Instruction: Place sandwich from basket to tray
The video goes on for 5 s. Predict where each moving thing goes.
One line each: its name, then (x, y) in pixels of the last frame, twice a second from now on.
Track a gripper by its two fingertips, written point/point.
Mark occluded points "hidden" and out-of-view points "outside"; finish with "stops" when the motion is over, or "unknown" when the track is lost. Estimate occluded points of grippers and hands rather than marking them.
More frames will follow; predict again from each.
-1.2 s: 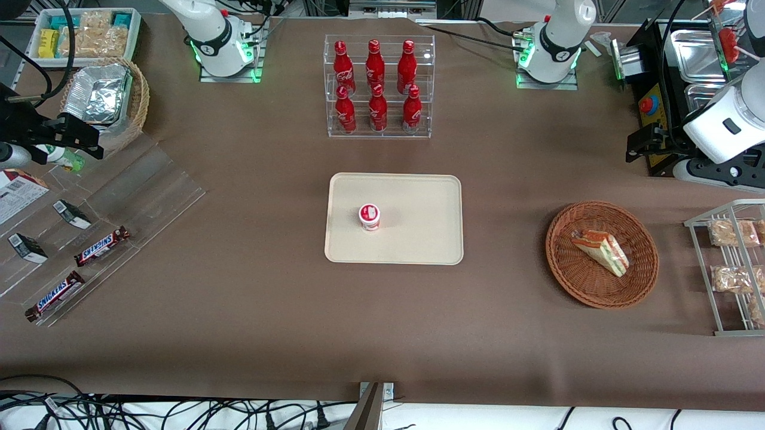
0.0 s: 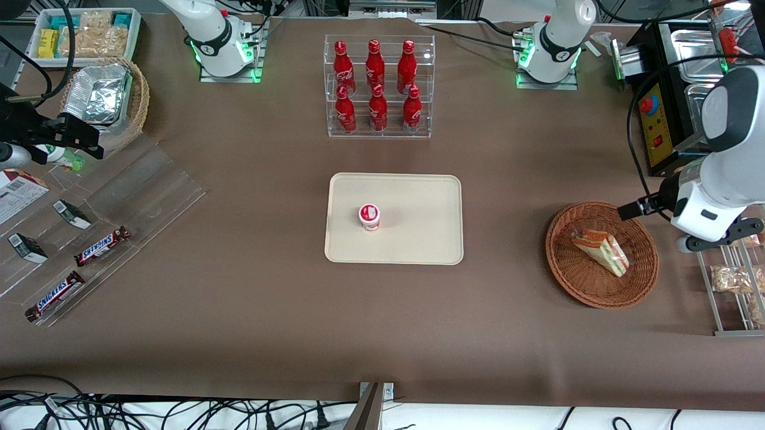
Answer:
wrapped triangular sandwich: (602, 251) (602, 251) (602, 251) (602, 251) (602, 252) (602, 252) (601, 253) (578, 241) (554, 230) (521, 219) (469, 215)
gripper: (622, 213)/(663, 200) (627, 241)/(657, 219) (610, 254)/(633, 231) (601, 259)/(622, 236) (593, 261)/(613, 239) (590, 258)/(608, 238) (596, 254)/(603, 246) (614, 246)/(619, 241) (589, 227)/(596, 223) (517, 206)/(525, 204) (458, 191)/(466, 192)

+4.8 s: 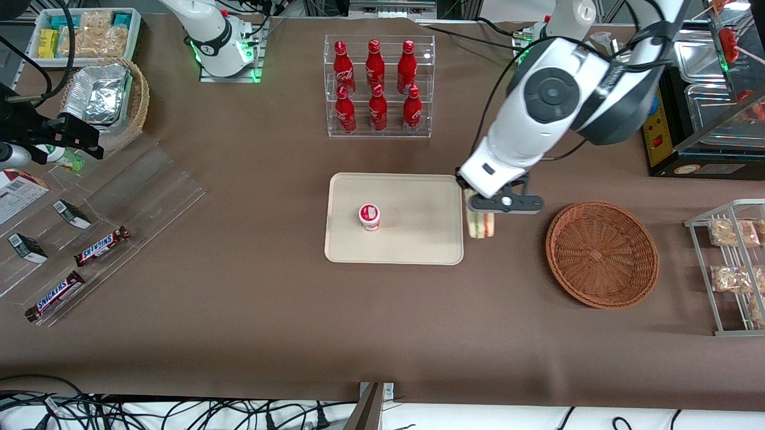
wrapped triangular sandwich: (479, 214) (445, 217) (430, 223) stops
gripper: (473, 192)/(481, 192) (439, 197)/(447, 198) (426, 209)/(433, 210) (423, 211)/(429, 212) (424, 206)/(432, 207) (415, 204)/(444, 207) (423, 216)/(458, 216) (482, 229)/(522, 221) (524, 224)/(566, 215) (580, 192)/(627, 191) (613, 149)/(662, 153)

